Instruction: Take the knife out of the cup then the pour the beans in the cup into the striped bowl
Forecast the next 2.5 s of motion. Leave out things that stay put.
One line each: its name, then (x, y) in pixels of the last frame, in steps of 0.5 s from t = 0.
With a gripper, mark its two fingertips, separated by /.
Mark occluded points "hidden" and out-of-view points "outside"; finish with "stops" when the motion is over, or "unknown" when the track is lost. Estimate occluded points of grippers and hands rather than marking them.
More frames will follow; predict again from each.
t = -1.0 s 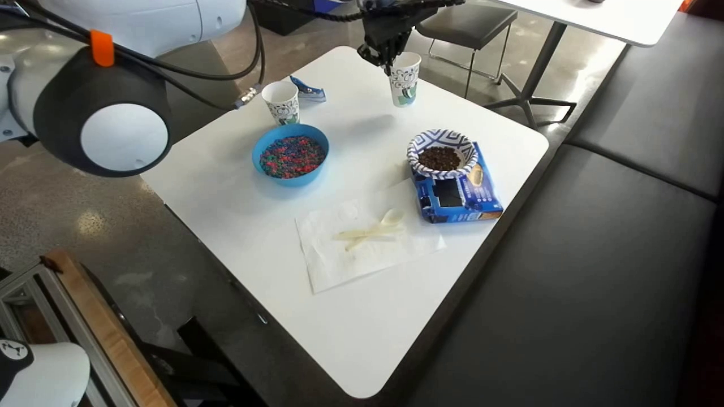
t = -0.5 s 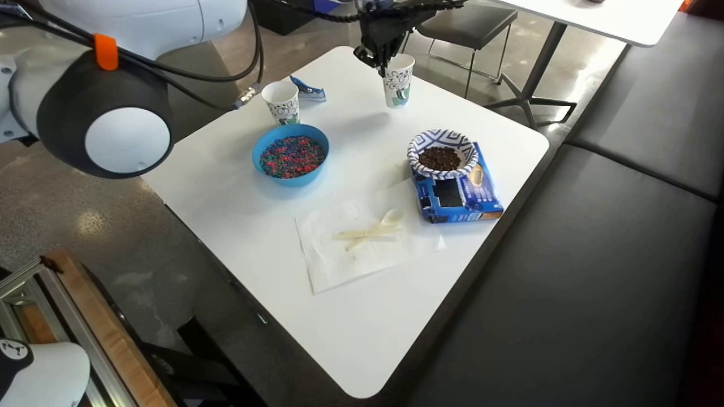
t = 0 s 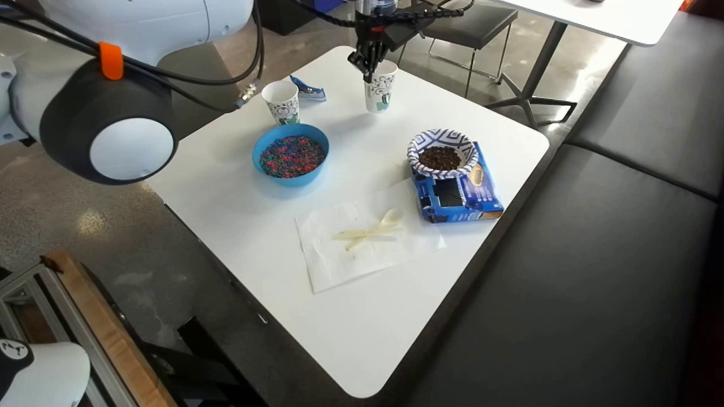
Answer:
patterned white paper cup: (380, 86) (362, 91) (346, 98) (340, 104) stops
gripper: (369, 82)/(368, 83) (357, 89)/(356, 90) (346, 95)/(346, 96) (338, 101)/(338, 103) (339, 79)/(339, 93) (367, 19)/(355, 44)

